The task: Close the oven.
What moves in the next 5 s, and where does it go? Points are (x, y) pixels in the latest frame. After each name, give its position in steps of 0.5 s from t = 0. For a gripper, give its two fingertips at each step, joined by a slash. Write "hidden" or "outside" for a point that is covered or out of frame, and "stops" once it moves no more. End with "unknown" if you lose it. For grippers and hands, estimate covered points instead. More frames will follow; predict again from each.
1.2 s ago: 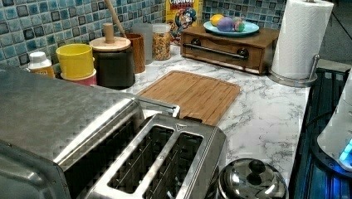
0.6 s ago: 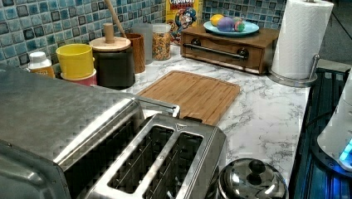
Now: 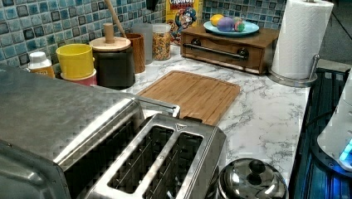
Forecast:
glass toaster oven door: (122, 115) (122, 115) (122, 115) (122, 115) (122, 115) (122, 115) (122, 115) (122, 115) (122, 113) (120, 108) (117, 103)
black robot gripper: (151, 10)/(155, 7) (159, 46)/(163, 38) (158, 86)/(162, 74) (155, 104)/(158, 95) (145, 94)/(148, 90) (139, 97)/(142, 93) (142, 107)/(144, 103) (144, 111)/(146, 107) (143, 108)/(145, 104) (137, 100)/(140, 97) (130, 91)/(133, 89)

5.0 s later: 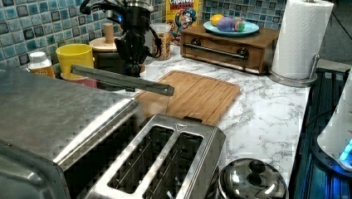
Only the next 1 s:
glass toaster oven door: (117, 103) (114, 101) (108, 99)
black robot gripper: (130, 91)/(133, 89) (123, 88)/(126, 85) (108, 85)/(111, 82)

